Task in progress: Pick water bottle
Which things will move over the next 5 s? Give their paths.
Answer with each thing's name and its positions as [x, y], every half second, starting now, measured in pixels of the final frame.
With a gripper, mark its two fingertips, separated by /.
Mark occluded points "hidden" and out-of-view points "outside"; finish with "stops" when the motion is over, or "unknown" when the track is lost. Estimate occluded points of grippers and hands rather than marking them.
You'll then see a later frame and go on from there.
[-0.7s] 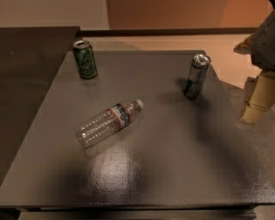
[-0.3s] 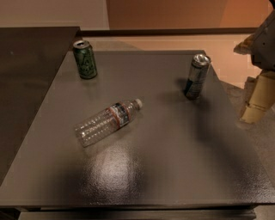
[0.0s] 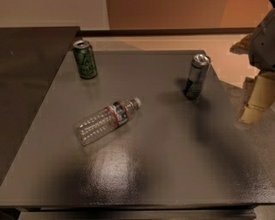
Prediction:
clear plastic water bottle: [106, 121] [107, 122] [107, 122] [107, 122] [107, 122] [107, 122] [107, 122] [109, 124] [110, 125] [108, 118] [104, 102]
robot gripper: [241, 126]/[231, 50] [220, 131]/[202, 55] [196, 134]/[169, 60] [171, 139]/[137, 68] [151, 147]/[112, 80] [143, 150]/[104, 88] [135, 154]/[97, 95] [124, 146]/[101, 110] [118, 136]/[105, 116] [115, 126]/[104, 110] [111, 111]/[100, 94]

